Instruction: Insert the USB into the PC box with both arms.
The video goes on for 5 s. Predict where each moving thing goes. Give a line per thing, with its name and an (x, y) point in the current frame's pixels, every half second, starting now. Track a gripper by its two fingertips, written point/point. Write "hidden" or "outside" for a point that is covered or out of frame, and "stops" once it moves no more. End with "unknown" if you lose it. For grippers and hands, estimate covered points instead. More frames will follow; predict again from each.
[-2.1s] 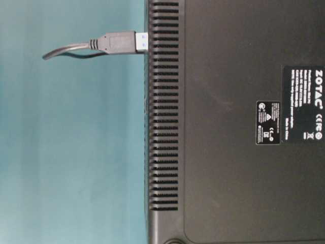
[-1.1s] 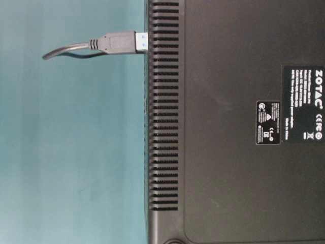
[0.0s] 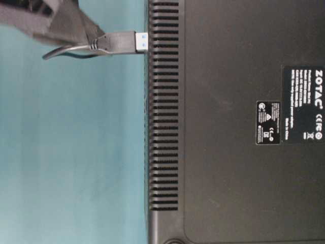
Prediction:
black USB plug with cable: (120, 43) (120, 43) (120, 43) (109, 51) (109, 79) (117, 104) (116, 108) (116, 109) (117, 107) (121, 106) (127, 105)
black robot gripper: (95, 42)/(110, 52) (107, 45)/(119, 58) (118, 47)/(122, 55) (109, 57)/(110, 61) (109, 84)/(110, 87) (119, 110)/(118, 112) (120, 114)/(118, 116) (121, 115)/(120, 117) (126, 112)/(125, 115) (134, 110)/(132, 113) (142, 108)/(140, 112)

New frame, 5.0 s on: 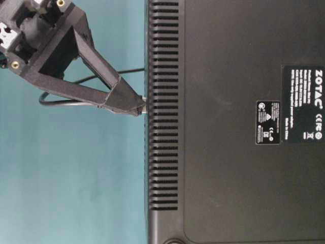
black robot gripper: (143, 108)/(140, 112) (143, 108)/(140, 112) (144, 96)/(136, 106) (135, 98)/(130, 106) (126, 101)/(123, 106) (117, 104)/(117, 106) (118, 108)/(118, 111) (119, 112)/(118, 114) (121, 111)/(120, 113) (123, 111)/(121, 113) (109, 111)/(111, 110)

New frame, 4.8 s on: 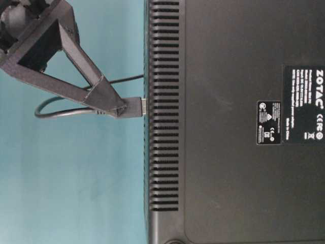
black robot gripper: (123, 111)/(121, 113) (92, 110)/(98, 107) (78, 111)/(90, 112) (80, 116)/(92, 116) (84, 117)/(93, 116) (88, 116)/(93, 115) (91, 115)/(96, 114) (92, 116)/(96, 115) (94, 116)/(98, 114) (97, 119)/(101, 117) (98, 120)/(102, 117)

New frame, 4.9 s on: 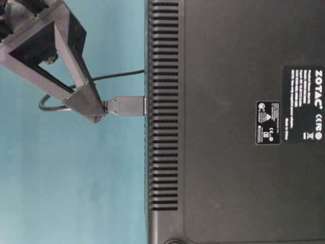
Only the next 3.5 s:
black robot gripper: (98, 119)/(102, 117) (99, 121)/(103, 117) (100, 125)/(104, 121) (102, 126)/(106, 122) (113, 119)/(114, 117) (124, 111)/(122, 111) (133, 103)/(129, 104) (79, 67)/(87, 68)

